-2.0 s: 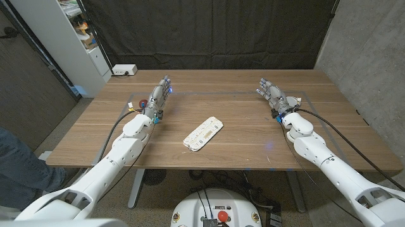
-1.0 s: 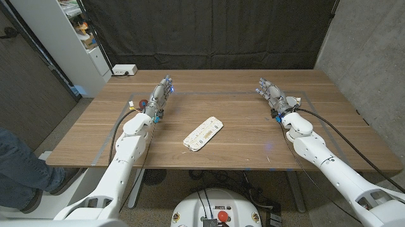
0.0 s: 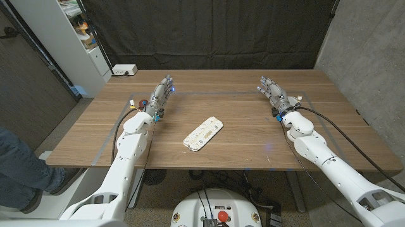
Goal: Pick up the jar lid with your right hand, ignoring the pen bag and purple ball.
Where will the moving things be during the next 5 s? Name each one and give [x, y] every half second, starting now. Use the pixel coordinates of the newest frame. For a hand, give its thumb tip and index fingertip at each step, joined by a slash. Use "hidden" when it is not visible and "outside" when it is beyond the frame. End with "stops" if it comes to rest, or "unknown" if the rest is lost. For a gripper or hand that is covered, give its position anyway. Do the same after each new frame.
right robot hand: [267, 80]/[263, 77] [268, 79]/[265, 75] [270, 78]/[267, 74] [272, 76]/[269, 73] [274, 75]/[271, 71] [276, 75]/[272, 70] [277, 74]/[274, 70] [278, 75]/[275, 70] [279, 75]/[277, 69] [281, 74]/[279, 68] [283, 74]/[281, 67]

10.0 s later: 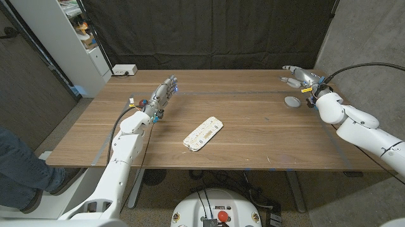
right robot hand: [280, 79]/[283, 67] [280, 80]/[283, 68] [282, 81]/[285, 69] [282, 83]/[286, 70] [281, 85]/[285, 71] [282, 87]/[285, 73] [283, 88]/[286, 74] [284, 90]/[287, 75] [285, 92]/[288, 77] [285, 94]/[290, 79] [285, 96]/[291, 81]

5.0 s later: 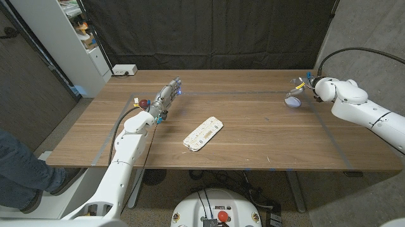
right robot hand: [285, 96]/[291, 81] [285, 98]/[292, 83] [285, 99]/[292, 85] [284, 101]/[292, 88] [284, 102]/[291, 91] [283, 105]/[291, 93] [283, 106]/[291, 95] stops

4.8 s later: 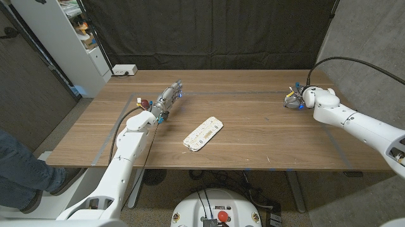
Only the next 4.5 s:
white round jar lid: [292, 102] [292, 102] [293, 102] [293, 102] [295, 101] [297, 98] [298, 96] [299, 91] [300, 87] [301, 83]
right robot hand: [284, 106]/[291, 97] [285, 106]/[291, 97] [286, 106]/[292, 97] [287, 105]/[293, 97] [288, 104]/[295, 96] [289, 101]/[297, 93] [291, 98]/[298, 91] [292, 93]/[299, 86] [292, 88]/[300, 82] [292, 84]/[301, 78]

